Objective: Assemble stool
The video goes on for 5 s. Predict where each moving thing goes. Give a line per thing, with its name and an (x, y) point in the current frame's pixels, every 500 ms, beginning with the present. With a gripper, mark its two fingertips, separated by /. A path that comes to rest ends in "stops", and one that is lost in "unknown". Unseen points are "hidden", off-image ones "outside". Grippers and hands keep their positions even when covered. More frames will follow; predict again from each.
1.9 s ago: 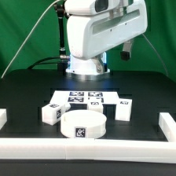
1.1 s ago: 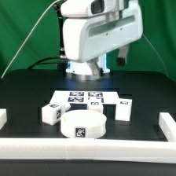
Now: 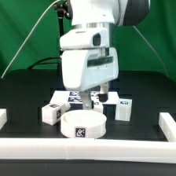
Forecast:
round white stool seat: (83, 124) (83, 124) (83, 124) (83, 124) (83, 124) (83, 124) (87, 125) (88, 125) (108, 129) (129, 133) (145, 135)
gripper: (90, 110)/(102, 103) (91, 111)/(105, 104) (91, 112)/(105, 104) (94, 117)/(109, 109) (92, 120)/(108, 112) (91, 122)/(107, 114) (93, 121)/(102, 116) (94, 121)/(102, 117) (104, 124)/(111, 119) (139, 131)/(145, 125) (152, 133)/(159, 127)

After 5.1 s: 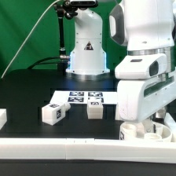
gripper: (152, 133)/(159, 127) (143, 130)/(157, 121) (128, 103)/(143, 96) (95, 100)/(113, 94) (92, 103)/(118, 98) (96, 102)/(125, 100) (102, 100)/(128, 101) (106, 102)/(132, 103) (112, 102)/(139, 102) (111, 101)/(138, 101) (110, 102)/(136, 102)

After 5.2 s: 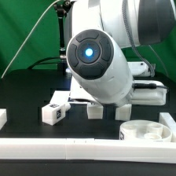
white stool leg with tags: (123, 109) (123, 109) (123, 109) (123, 109) (123, 109) (124, 98) (125, 89) (129, 78) (133, 76) (135, 83) (137, 86)
gripper: (110, 102)/(137, 103) (111, 106)/(137, 106) (112, 106)/(137, 107) (112, 106)/(136, 107) (117, 106)/(131, 107) (119, 97)/(132, 97) (119, 81)/(133, 81) (121, 77)/(137, 76) (125, 71)/(141, 69) (127, 72)/(144, 69) (125, 79)/(143, 77)

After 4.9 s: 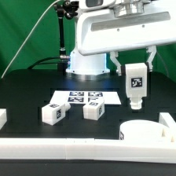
white stool leg with tags: (136, 84) (143, 90) (149, 96) (155, 101) (158, 107) (158, 111) (157, 114) (157, 115) (158, 115) (159, 115) (156, 116)
gripper: (126, 75)/(144, 73) (132, 79)/(150, 78) (141, 87)/(158, 85) (143, 91)/(159, 89) (154, 98)/(169, 95) (150, 101)/(164, 99) (148, 103)/(162, 101) (149, 103)/(164, 101) (148, 103)/(163, 101) (149, 103)/(164, 100) (147, 106)/(161, 103)

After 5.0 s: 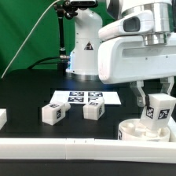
white stool leg with tags: (156, 116) (155, 122) (153, 122) (153, 122) (152, 122) (150, 121) (147, 119) (148, 122) stops
gripper: (147, 106)/(161, 103) (146, 112)/(160, 109) (144, 112)/(158, 109) (144, 112)/(158, 109) (143, 112)/(159, 109) (141, 111)/(160, 108) (140, 110)/(158, 107) (139, 104)/(174, 99) (138, 98)/(174, 92) (145, 95)/(174, 92) (149, 96)/(173, 93)

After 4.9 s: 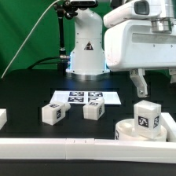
white stool leg with tags: (148, 122) (148, 122) (148, 122) (148, 122) (148, 122) (147, 122) (146, 121) (145, 122) stops
gripper: (149, 96)/(173, 93) (161, 98)/outside (163, 103)/(171, 92) (167, 107)/(159, 94) (168, 109)/(143, 97) (163, 113)/(133, 102) (154, 112)/(135, 105) (148, 112)/(134, 105) (142, 111)/(138, 104) (139, 110)/(141, 104) (137, 109)/(147, 105)

